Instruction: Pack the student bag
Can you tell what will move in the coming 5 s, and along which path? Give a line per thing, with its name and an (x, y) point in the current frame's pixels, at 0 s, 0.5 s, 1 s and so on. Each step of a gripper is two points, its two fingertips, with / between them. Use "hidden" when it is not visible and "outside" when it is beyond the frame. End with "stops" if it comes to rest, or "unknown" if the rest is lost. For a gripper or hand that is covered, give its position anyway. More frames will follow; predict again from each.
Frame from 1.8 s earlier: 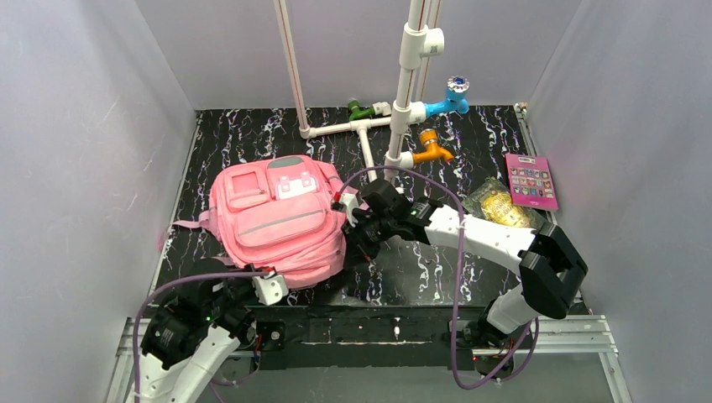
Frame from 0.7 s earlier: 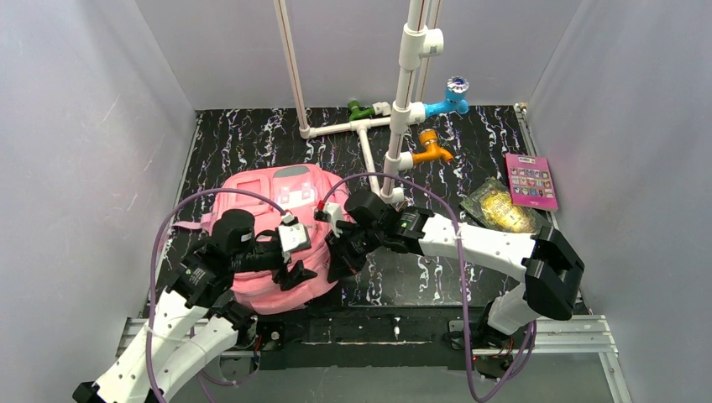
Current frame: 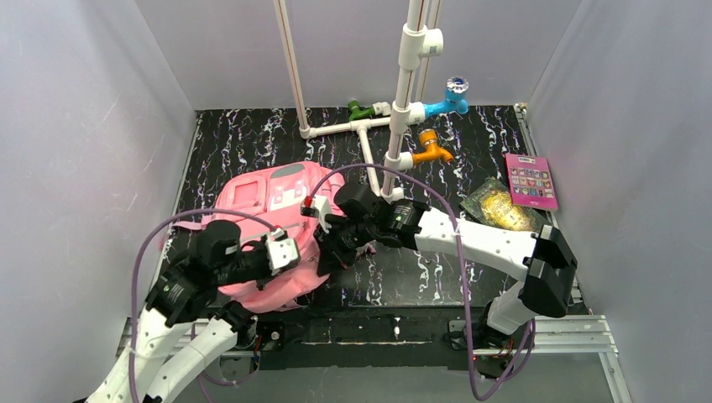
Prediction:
pink backpack: (277, 235) (283, 235) (290, 236) (297, 240) (298, 243) (297, 244) (291, 241) (279, 237) (270, 232) stops
robot's left gripper: (296, 262)/(296, 264) (268, 276)/(269, 279) (266, 278)/(266, 281) (289, 279)/(289, 282) (294, 283)/(295, 286) (294, 284)/(294, 286) (293, 285)/(293, 288) (294, 273)/(295, 276) (313, 256)/(315, 258) (315, 249)/(317, 251) (280, 242)/(305, 246)
robot's right gripper: (319, 271)/(319, 271) (348, 249)/(348, 249) (356, 253)/(361, 246) (345, 262)/(360, 252) (343, 239)/(355, 229) (343, 238)/(350, 228) (342, 247)/(347, 238) (318, 221)/(318, 221) (318, 211)/(318, 211) (328, 234)/(328, 234) (332, 226)/(332, 226)

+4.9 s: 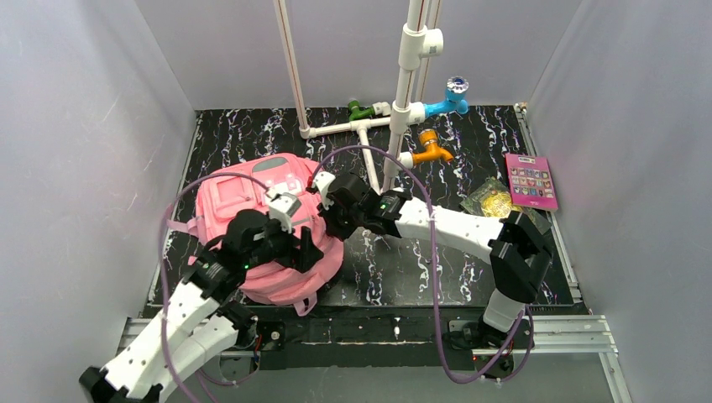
pink backpack: (269, 228) (276, 222) (276, 217) (284, 215) (304, 214) (299, 201) stops
robot's left gripper: (301, 242)/(323, 253) (275, 257)/(292, 253) (276, 258)/(292, 253) (298, 261)/(307, 258) (298, 256)/(310, 250) (253, 255)/(283, 243) (281, 242)/(288, 239) (293, 244)/(294, 243) (267, 252)/(290, 236) (246, 227)/(261, 214) (267, 223)/(268, 222)
robot's right gripper: (329, 230)/(329, 230) (338, 212)/(338, 212) (340, 197)/(340, 197) (348, 229)/(348, 229) (345, 249)/(345, 249) (354, 212)/(354, 212) (355, 210)/(355, 210) (317, 248)/(317, 248) (318, 246)/(318, 246) (320, 247)/(320, 247) (304, 258)/(304, 258)

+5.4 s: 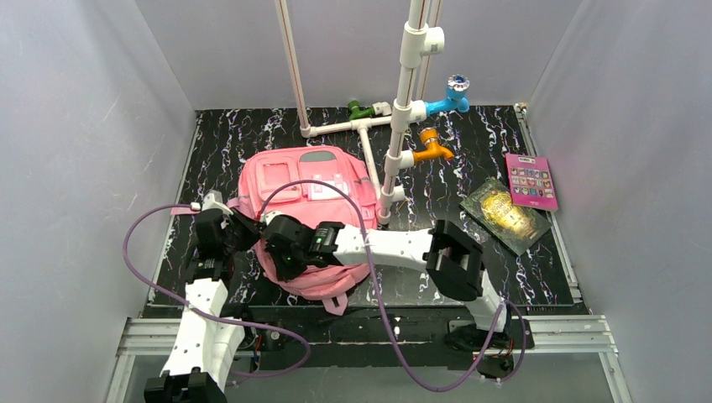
pink backpack: (310, 222) (302, 217) (254, 203) (260, 207) (260, 206) (267, 204) (279, 205) stops
robot's left gripper: (266, 226)/(267, 224) (259, 234)/(260, 232) (254, 237)/(255, 235) (266, 244)/(266, 241) (263, 244)/(264, 242) (258, 241)/(259, 239) (257, 246)/(271, 232) (273, 250)/(290, 239) (281, 251)/(300, 242) (281, 246)/(301, 241) (284, 244)/(305, 244)
robot's right gripper: (280, 275)/(280, 275) (295, 265)/(295, 265) (303, 225)/(303, 225) (291, 247)/(291, 247) (289, 253)/(289, 253) (273, 267)/(277, 264) (327, 271)/(349, 249) (421, 248)/(454, 248) (481, 218)/(512, 232) (507, 176)/(536, 185) (502, 172)/(528, 171)

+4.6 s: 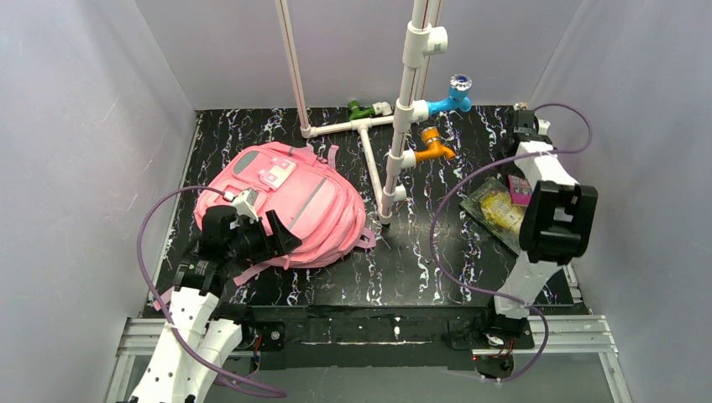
orange and pink Othello book: (531, 181) hidden (531, 181) (531, 182) (531, 183) (532, 172) (510, 172) (429, 243) (405, 249) (383, 254) (371, 244)
robot's left gripper: (281, 246)/(301, 241) (284, 244)/(305, 244) (285, 244)/(306, 244) (285, 244)/(306, 244) (286, 244)/(306, 244) (283, 243)/(305, 243) (282, 249)/(304, 245) (312, 246)/(327, 234) (350, 271)/(365, 264) (369, 261)/(371, 260) (353, 242)/(353, 242)
robot's right gripper: (507, 174)/(536, 182) (502, 173)/(528, 171) (508, 180)/(527, 172) (514, 181)/(529, 172) (521, 185)/(522, 184) (532, 153)/(532, 153) (500, 199)/(500, 199) (431, 259)/(431, 259) (406, 265)/(406, 265) (403, 257)/(403, 257) (390, 244)/(394, 254)

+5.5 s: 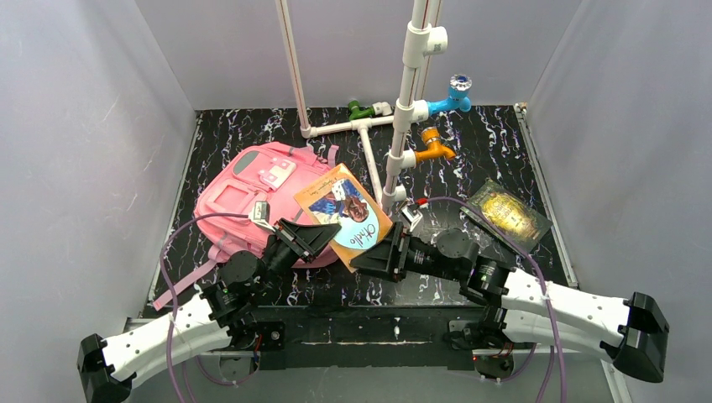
pink backpack: (280, 205) (280, 205) (280, 205) (280, 205) (280, 205) (281, 207) (283, 210) (285, 213) (286, 225) (285, 230) (285, 230)
orange and pink Othello book: (345, 217) (342, 219) (347, 231) (366, 257) (369, 272) (364, 274) (358, 273) (353, 272) (333, 266) (319, 255) (297, 244)
robot's left gripper: (340, 225)/(340, 224) (336, 226)/(336, 225) (337, 232)/(337, 229) (288, 259)/(311, 248) (312, 230)/(332, 238) (315, 218)/(333, 229) (313, 216)/(330, 229) (305, 212)/(308, 213) (294, 225)/(297, 227) stops
robot's right gripper: (351, 259)/(359, 267) (349, 240)/(351, 244) (357, 239)/(357, 239) (384, 265)/(384, 265) (384, 283)/(384, 283) (391, 283)/(391, 283) (387, 283)/(387, 283) (373, 281)/(373, 281) (355, 271)/(355, 271) (317, 256)/(317, 256) (290, 244)/(293, 246)

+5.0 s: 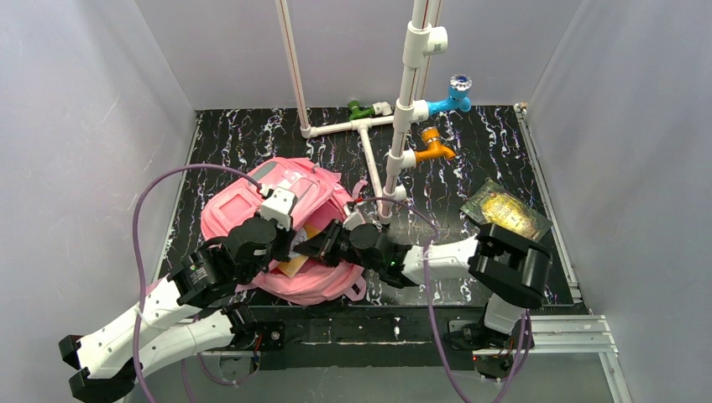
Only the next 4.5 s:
orange and pink Othello book: (296, 244) (293, 245) (277, 236) (277, 244) hidden hidden hidden hidden hidden hidden
robot's left gripper: (292, 229)/(295, 230) (291, 230)/(294, 232) (291, 229)/(294, 230) (293, 229)/(296, 231) (304, 239)/(307, 240) (309, 243)/(312, 244) (311, 248)/(315, 249) (311, 251)/(314, 252) (311, 253)/(319, 256) (302, 267)/(322, 275)
robot's right gripper: (295, 246)/(296, 247) (298, 259)/(307, 261) (280, 258)/(284, 258) (314, 247)/(324, 248) (389, 254)/(412, 254) (461, 237)/(487, 255) (522, 225)/(538, 252) (490, 236)/(494, 245) (462, 207)/(482, 224) (497, 188)/(521, 203)

